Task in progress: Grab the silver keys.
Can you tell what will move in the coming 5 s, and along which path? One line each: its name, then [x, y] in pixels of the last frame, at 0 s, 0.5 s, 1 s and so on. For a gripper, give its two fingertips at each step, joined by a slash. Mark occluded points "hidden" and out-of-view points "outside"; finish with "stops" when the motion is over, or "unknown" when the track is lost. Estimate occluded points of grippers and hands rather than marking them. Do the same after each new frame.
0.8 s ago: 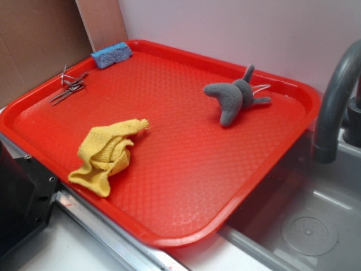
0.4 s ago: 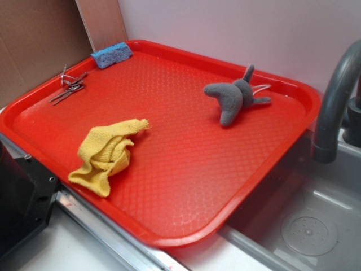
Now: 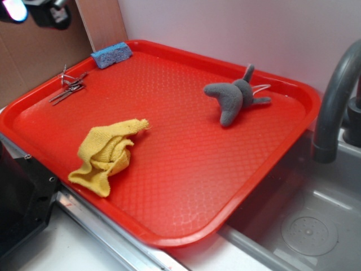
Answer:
robot's right gripper: [23, 22]/[60, 27] [47, 51]/[85, 46] [56, 62]/[93, 57] [53, 68]/[89, 61] [61, 73]/[96, 69] [57, 70]/[89, 78] [65, 71]/[90, 87] [66, 70]/[88, 91] [71, 69]/[91, 93] [72, 77]/[87, 94] [75, 86]/[80, 93]

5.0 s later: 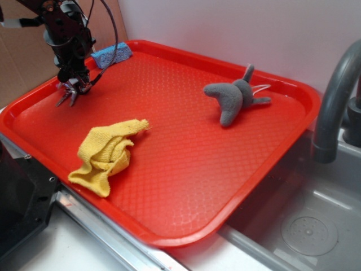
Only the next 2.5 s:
silver keys: [70, 93] [62, 100] [61, 83] [72, 31] [79, 3] [82, 8]
robot's right gripper: [75, 86]/[80, 93] [74, 88]/[79, 94] [61, 66]/[68, 70] outside outside outside

